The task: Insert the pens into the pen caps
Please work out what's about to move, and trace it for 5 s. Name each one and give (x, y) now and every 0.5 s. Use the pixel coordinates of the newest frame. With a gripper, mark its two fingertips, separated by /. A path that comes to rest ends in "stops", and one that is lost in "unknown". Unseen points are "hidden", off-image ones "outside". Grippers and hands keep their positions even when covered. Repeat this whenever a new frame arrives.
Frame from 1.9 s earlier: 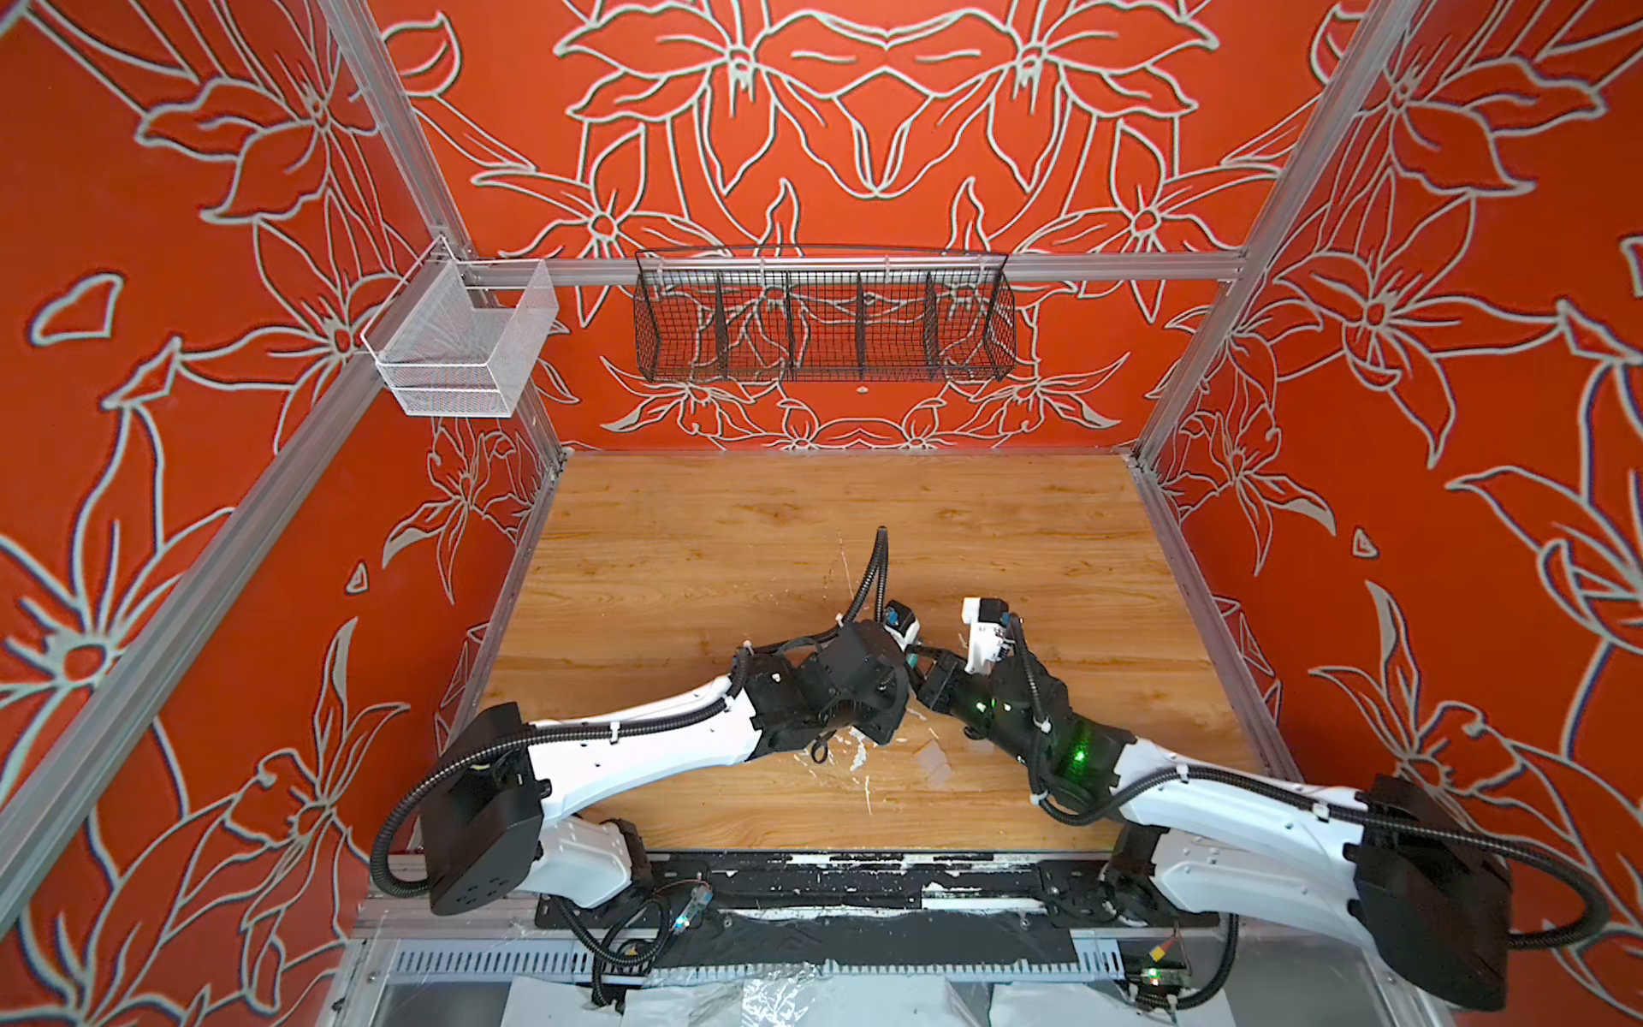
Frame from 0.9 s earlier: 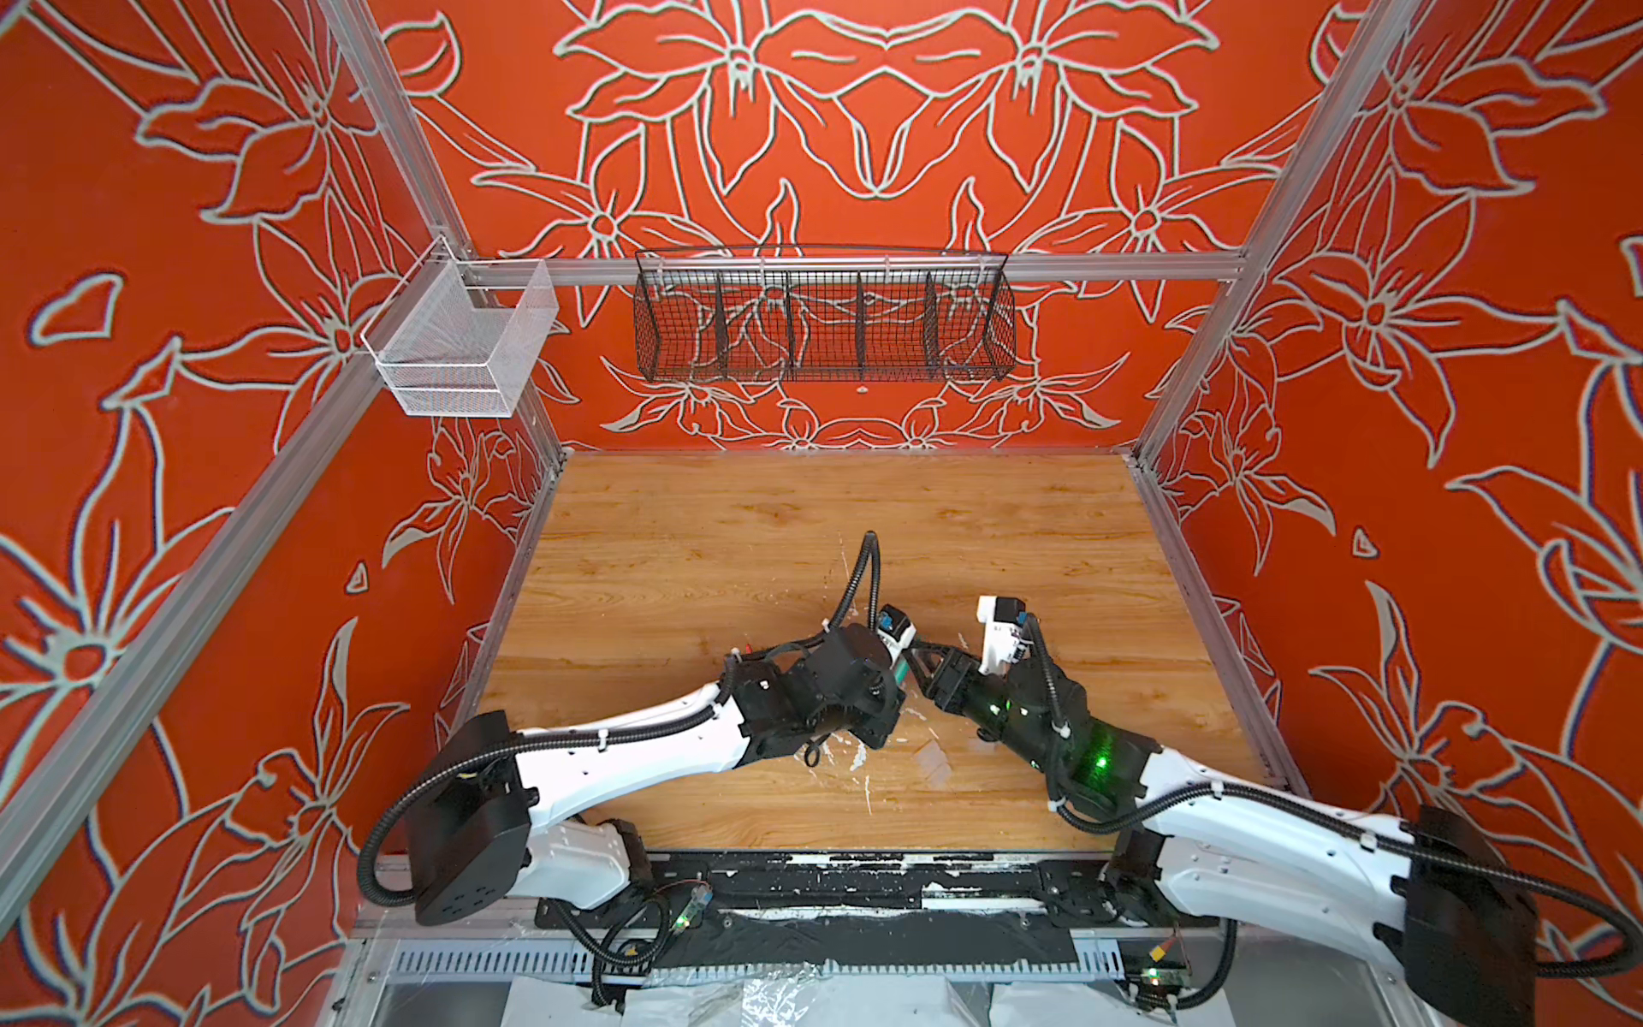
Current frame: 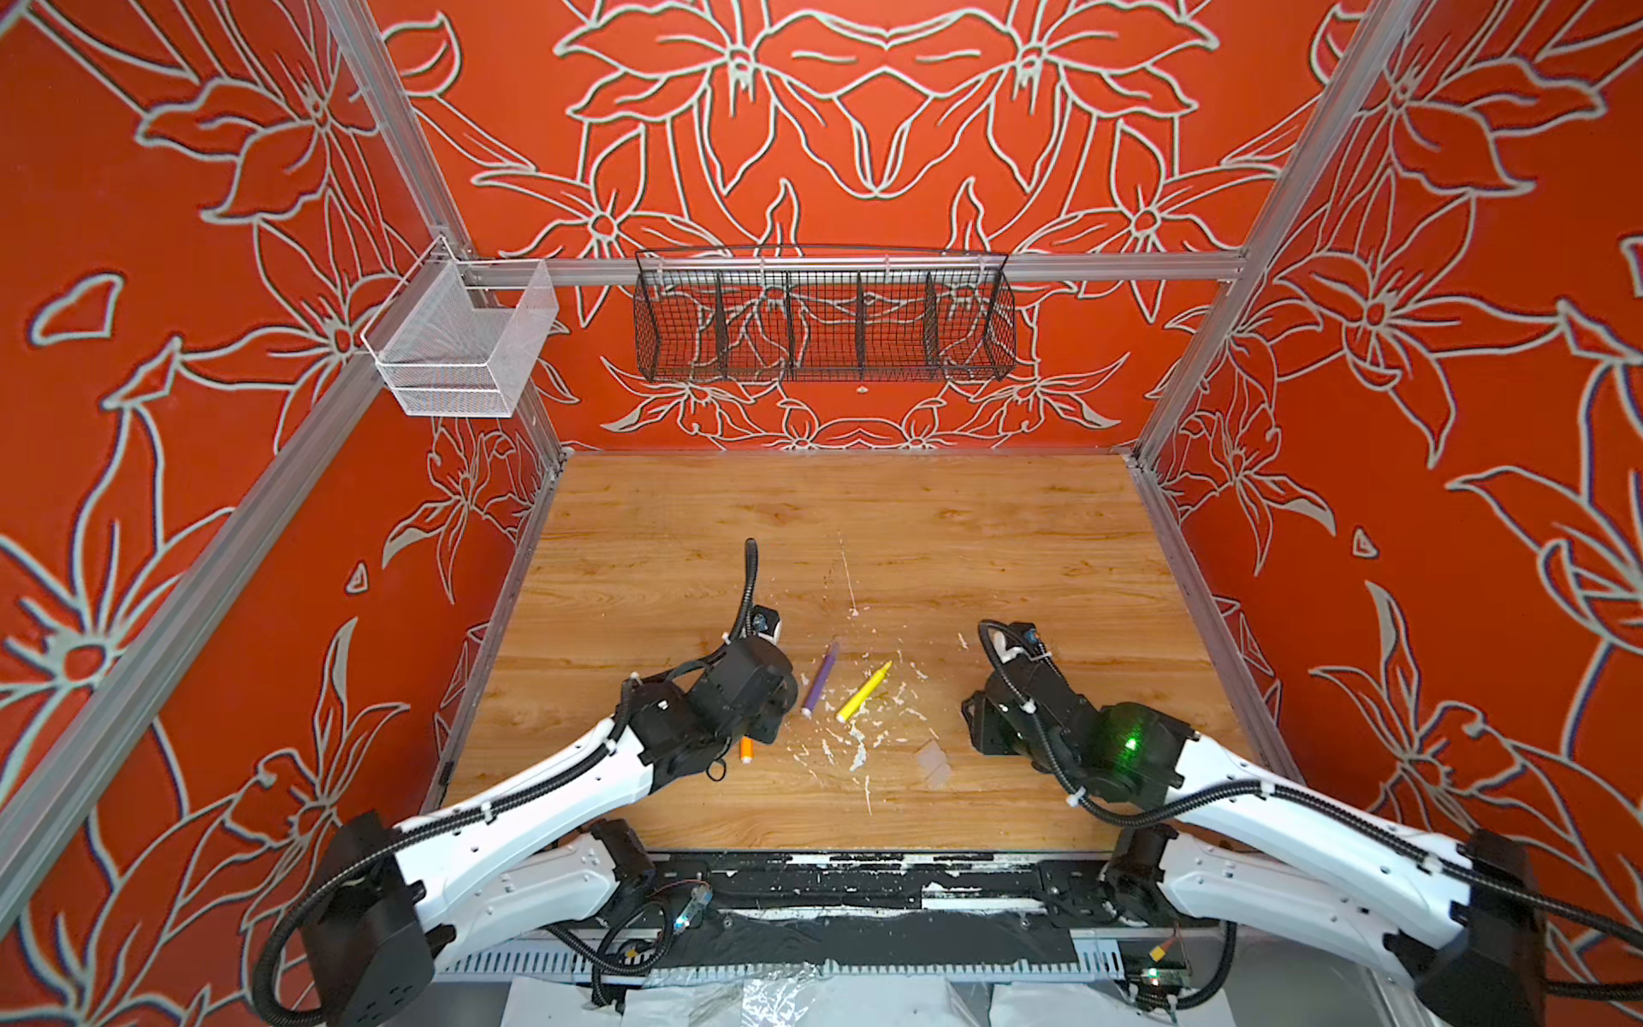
green pen: hidden (760, 650) (758, 652) (757, 652) (757, 652) (757, 652) (761, 652) (814, 658) (852, 675) (891, 692) (904, 696)
robot's left gripper: (760, 684)/(768, 686) (752, 682)/(760, 685) (751, 682)/(759, 684) (750, 681)/(759, 683) (751, 681)/(759, 683) (750, 683)/(758, 685) (750, 682)/(758, 685) (819, 690)/(826, 693) (886, 721)/(893, 726) stops
robot's right gripper: (964, 706)/(994, 707) (970, 741)/(1009, 744) (963, 728)/(1001, 735) (955, 717)/(987, 722) (967, 712)/(991, 714) (969, 714)/(981, 715) (972, 714)/(982, 714) (969, 663)/(978, 664) (966, 634)/(974, 636) (942, 613)/(948, 614) (915, 631)/(919, 633)

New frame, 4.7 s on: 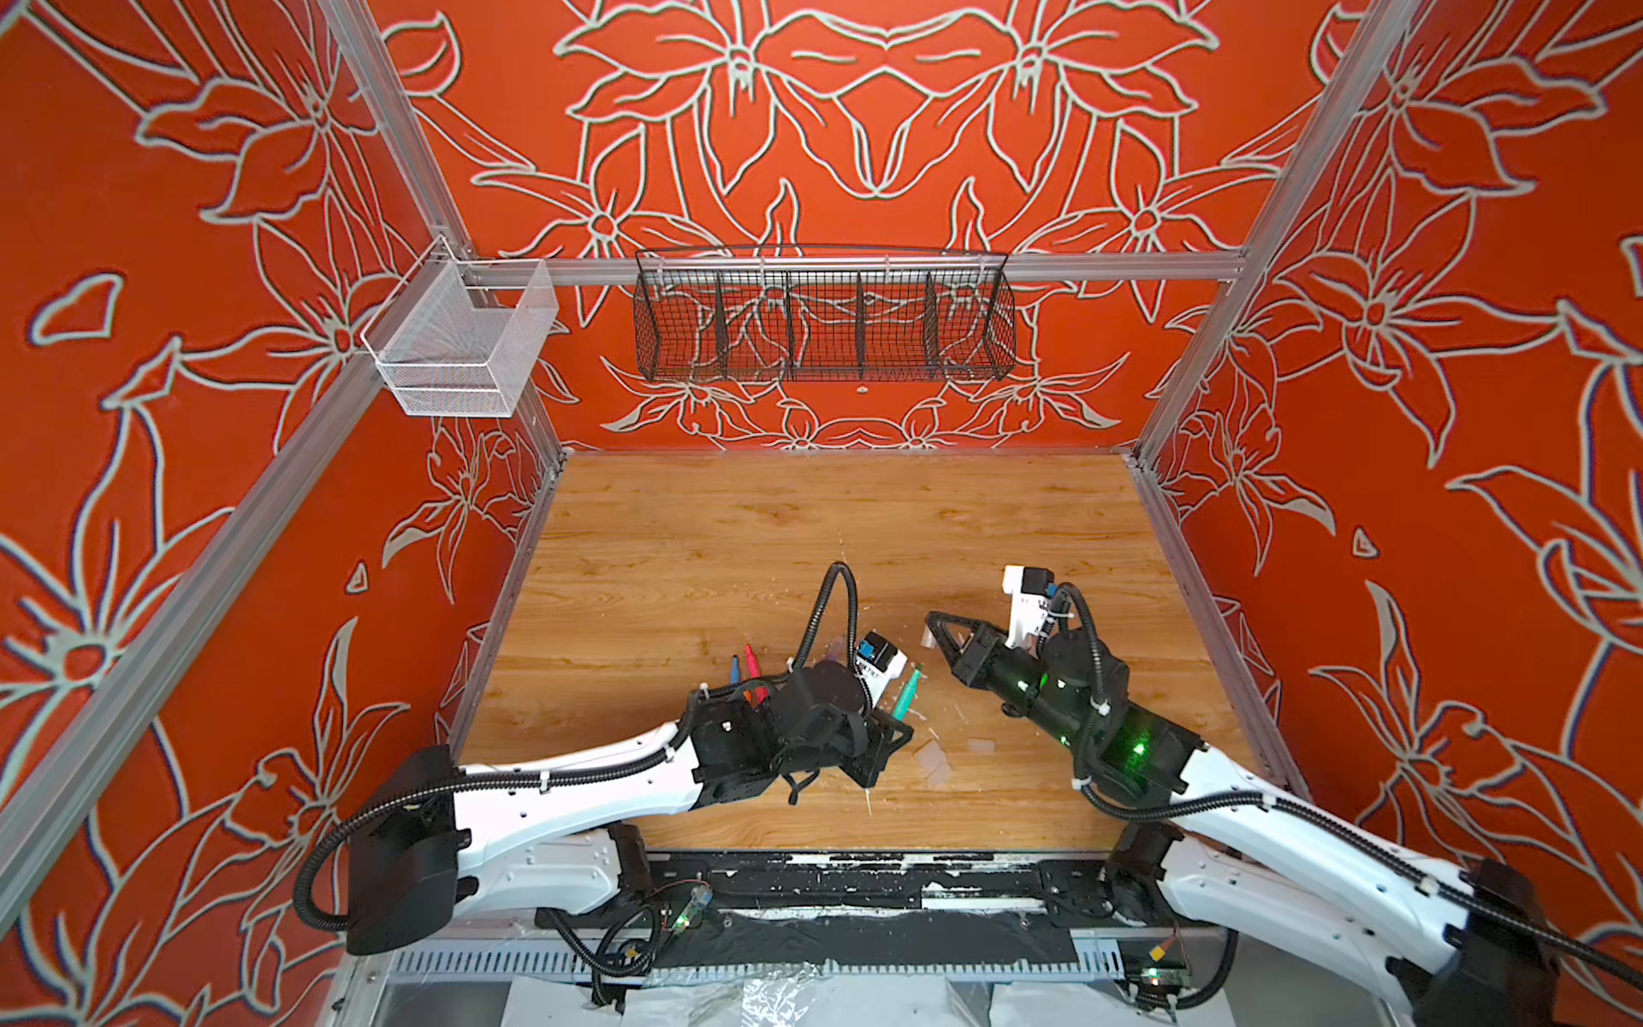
robot's right gripper: (929, 617)/(933, 619) (914, 632)/(919, 633) (921, 625)/(926, 626) (914, 630)/(919, 631) (919, 626)/(924, 627) (905, 634)/(910, 635) (905, 643)/(910, 644) (904, 635)/(908, 636) (895, 644)/(905, 645) (913, 646)/(933, 644) (907, 623)/(929, 624)

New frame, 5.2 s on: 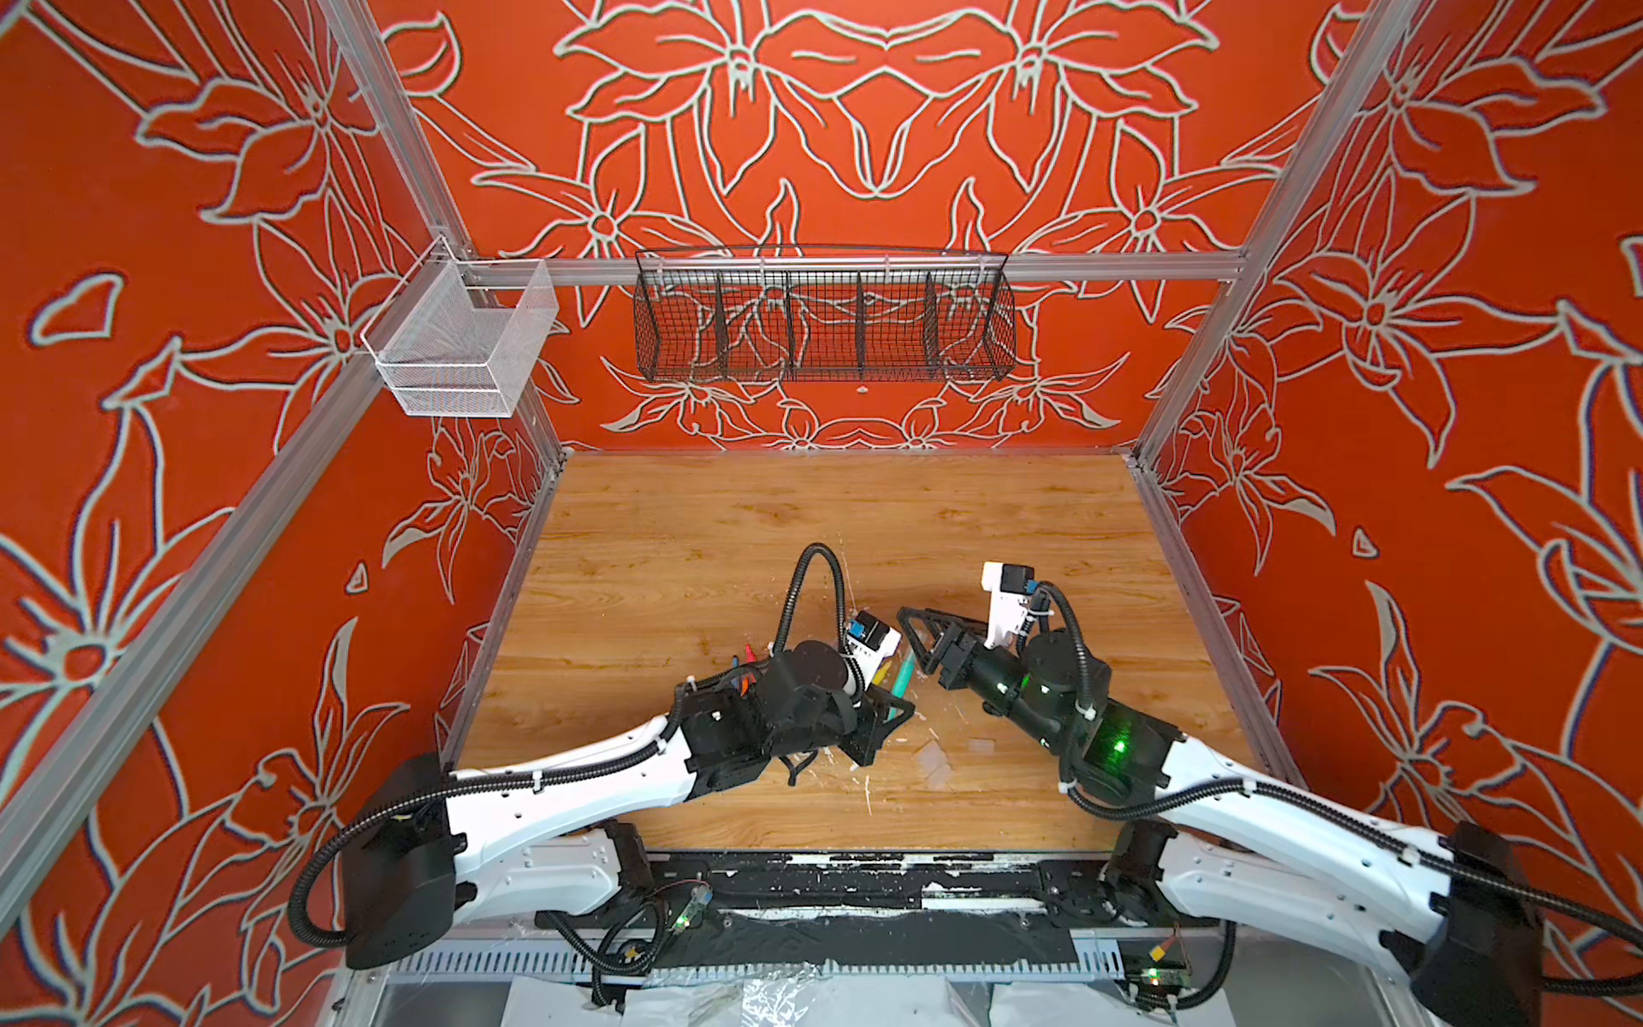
green pen: (901, 675) (901, 675) (905, 667) (904, 653) (904, 644) (906, 647) hidden hidden hidden hidden (870, 696)
robot's left gripper: (904, 707)/(911, 712) (904, 707)/(911, 712) (905, 701)/(911, 706) (904, 673)/(911, 679) (898, 660)/(904, 665) (902, 668)/(908, 674) (854, 695)/(861, 698) (838, 708)/(845, 710) (839, 709)/(846, 712) (854, 693)/(870, 701) (850, 686)/(877, 699)
robot's right gripper: (899, 613)/(921, 615) (897, 618)/(913, 619) (900, 618)/(906, 619) (907, 596)/(912, 597) (907, 591)/(912, 592) (918, 609)/(926, 611) (961, 625)/(998, 626) (1032, 615)/(1093, 626) stops

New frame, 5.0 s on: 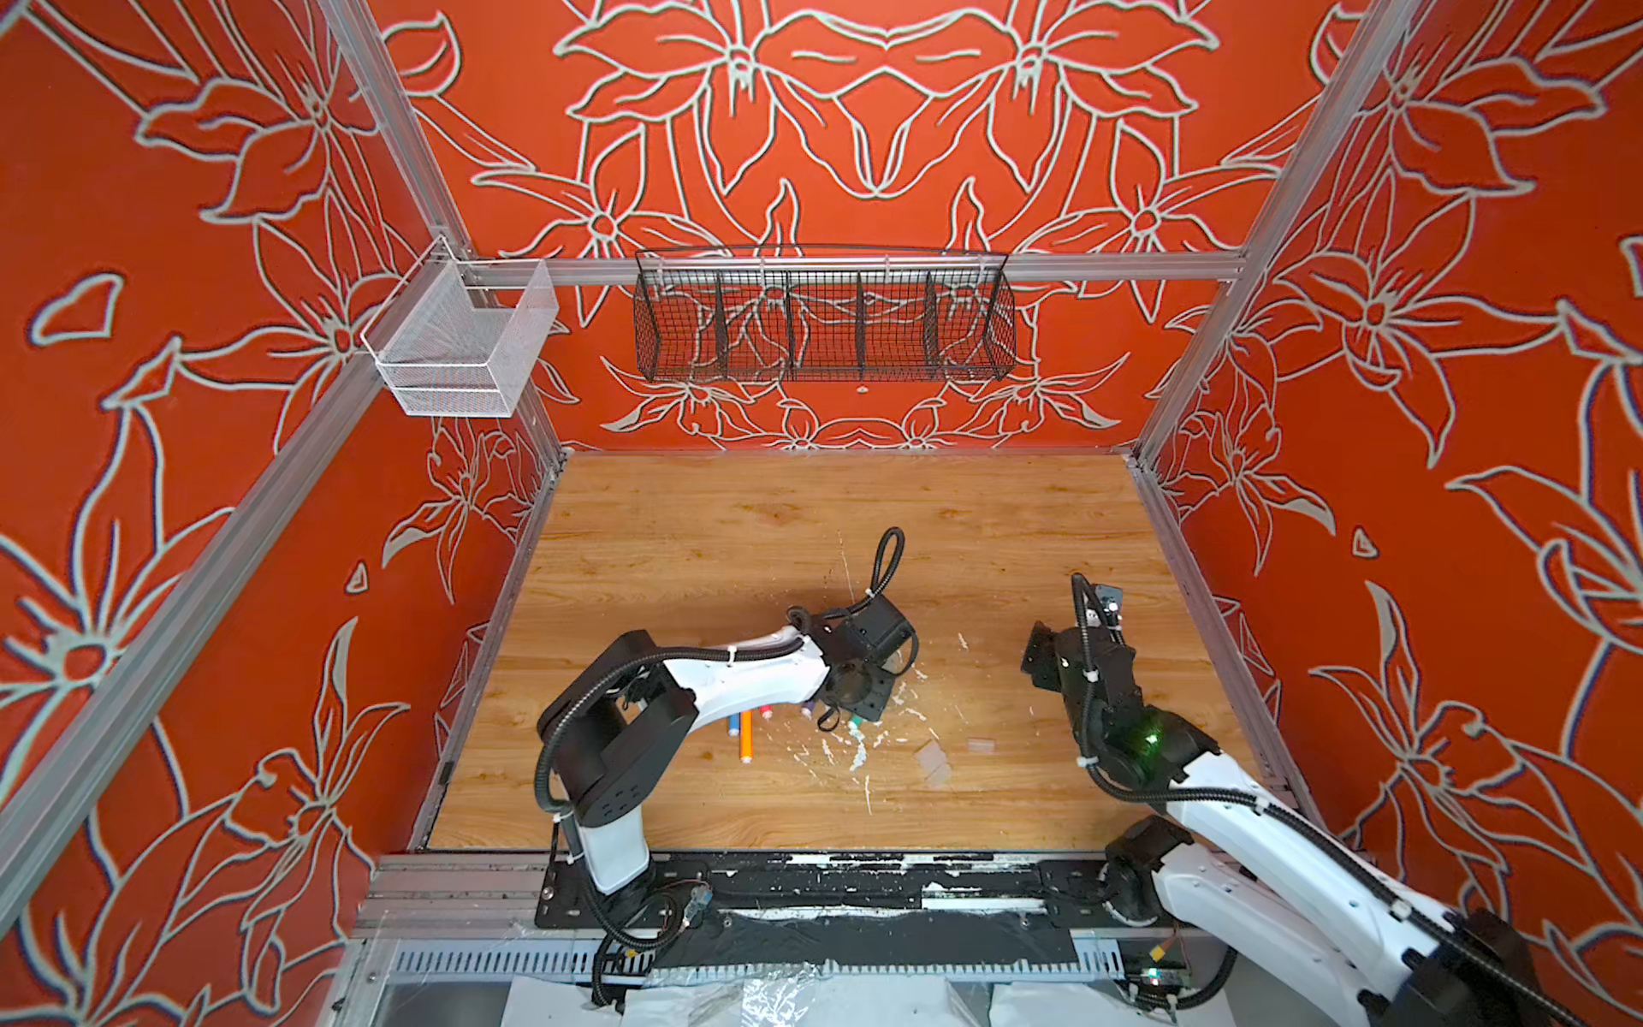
yellow pen: hidden hidden hidden hidden hidden hidden (886, 637) (899, 647) (904, 660) stops
robot's left gripper: (850, 686)/(877, 699) (856, 670)/(874, 678) (850, 682)/(865, 689) (853, 686)/(865, 691) (857, 687)/(863, 690) (855, 679)/(861, 681) (868, 673)/(874, 675) (882, 684)/(887, 687) (891, 701)/(897, 704) stops
robot's right gripper: (1039, 624)/(1096, 637) (1039, 626)/(1096, 638) (1038, 628)/(1094, 640) (1038, 628)/(1094, 640) (1040, 626)/(1097, 639) (1035, 632)/(1083, 645) (932, 654)/(964, 660) (900, 653)/(924, 660) (889, 645)/(909, 653) (892, 645)/(898, 648) (887, 643)/(892, 646)

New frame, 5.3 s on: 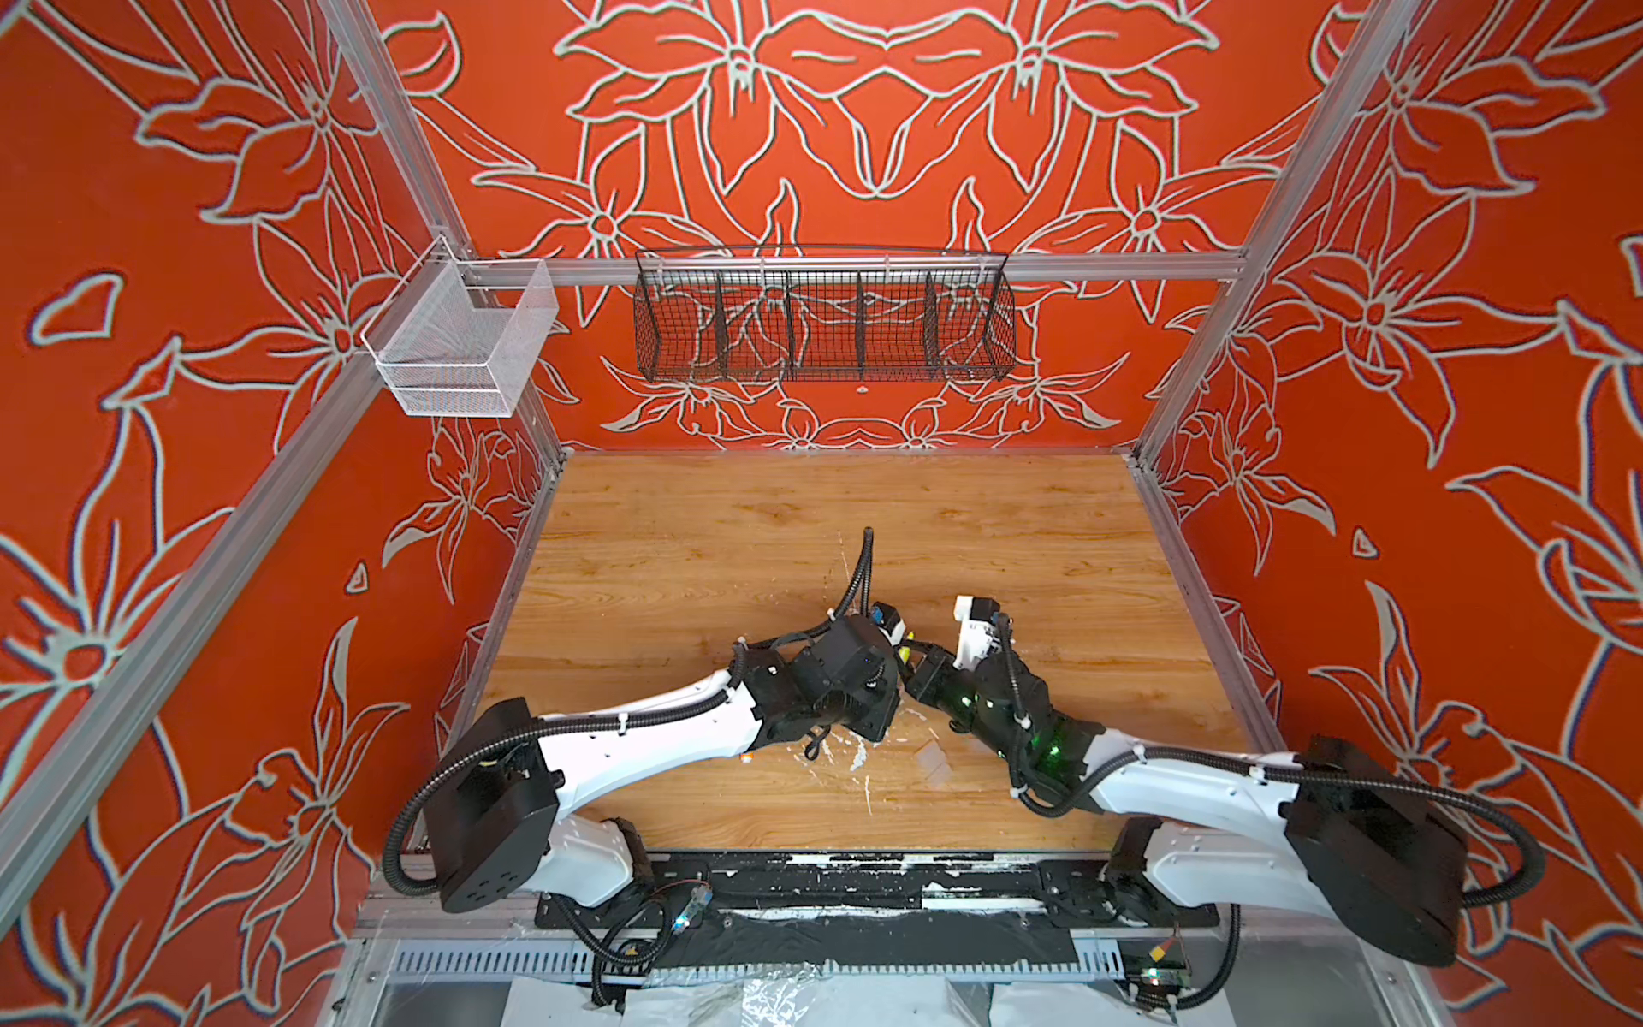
yellow pen: (901, 660) (898, 658) (851, 644) (784, 633) (773, 644) stops
robot's left gripper: (884, 697)/(896, 703) (890, 696)/(896, 700) (831, 654)/(838, 657) (764, 680)/(772, 683) stops
robot's right gripper: (888, 642)/(894, 644) (890, 641)/(896, 644) (922, 652)/(947, 659) (956, 715)/(994, 718) (974, 751)/(1013, 755) (972, 757)/(1014, 761) (962, 745)/(1002, 750) (945, 735)/(981, 739) (928, 721)/(961, 722) (943, 720)/(977, 719) (949, 729)/(974, 728)

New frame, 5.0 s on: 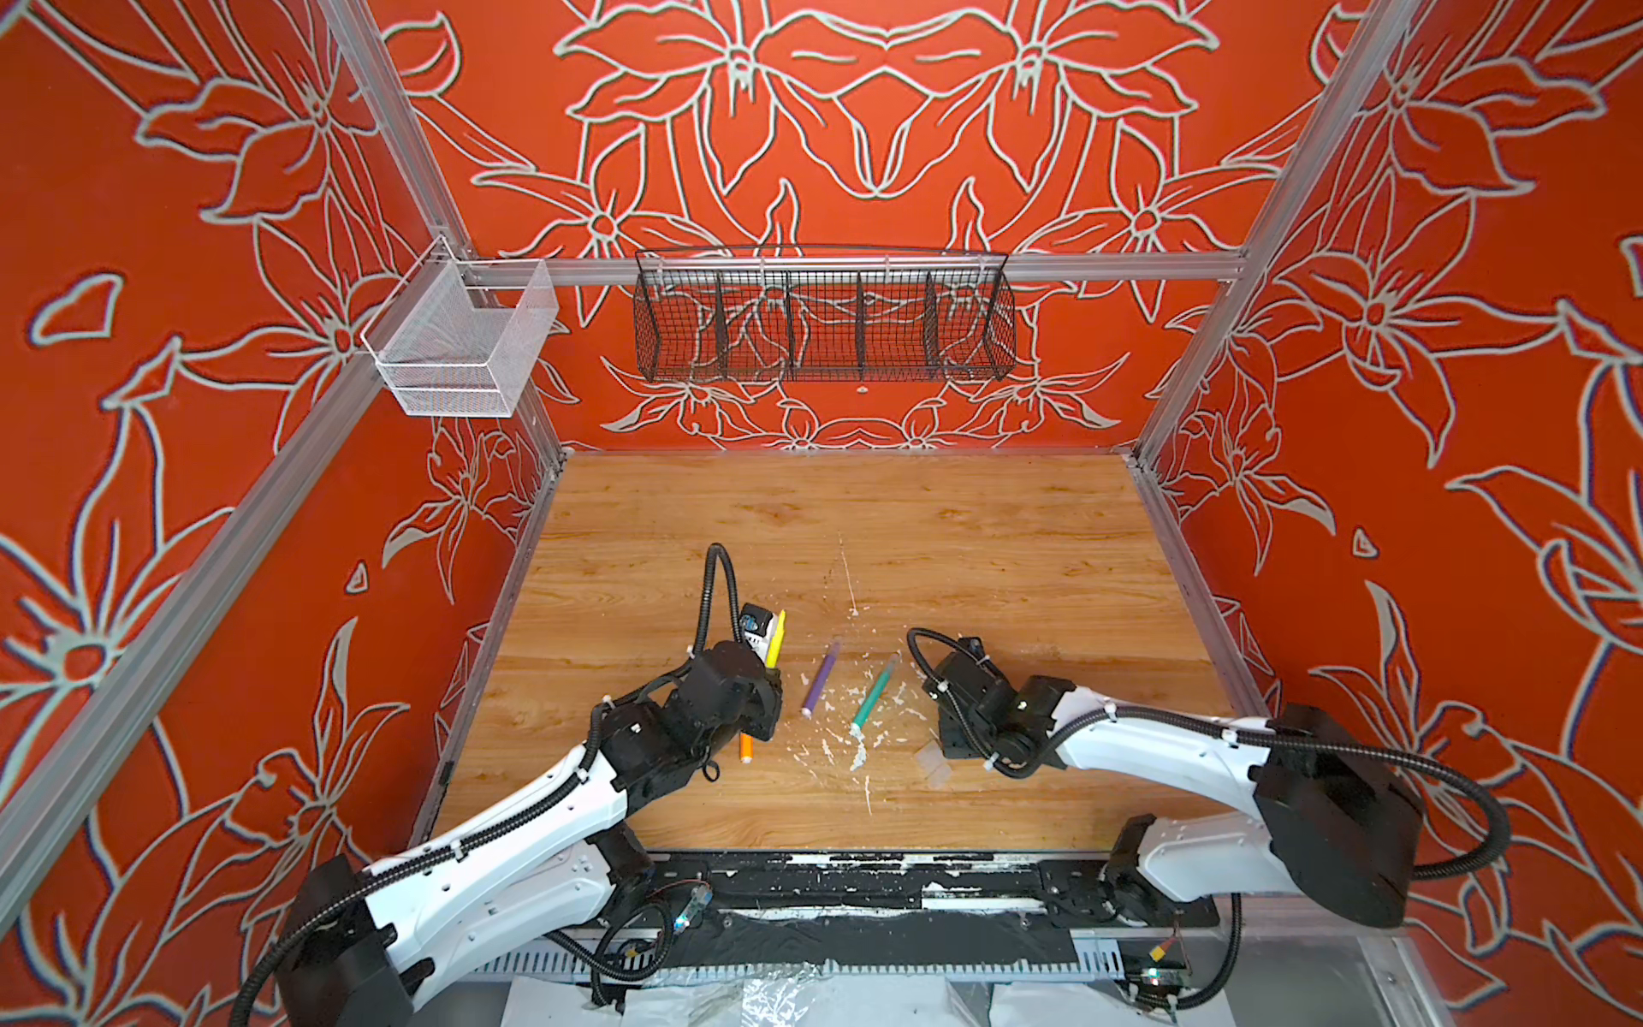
yellow pen: (773, 644) (773, 643) (773, 642) (791, 644) (855, 677) (891, 700) (903, 700) (909, 692) (909, 686) stops
clear pen cap: hidden hidden hidden hidden hidden hidden (956, 621) (933, 634) (921, 642) stops
robot's left gripper: (768, 671)/(775, 674) (767, 670)/(775, 673) (767, 670)/(775, 673) (790, 679)/(797, 681) (849, 721)/(856, 725) (887, 739)/(893, 743) (895, 736)/(901, 741) (903, 723)/(909, 728) (901, 721)/(907, 725) stops
robot's right gripper: (949, 729)/(974, 728) (945, 730)/(965, 729) (946, 726)/(956, 726) (954, 696)/(964, 696) (978, 636)/(987, 637) (982, 610)/(989, 612) (950, 602)/(956, 604) (925, 620)/(930, 622) (921, 626)/(926, 628) (915, 636)/(920, 638) (909, 635)/(914, 636)

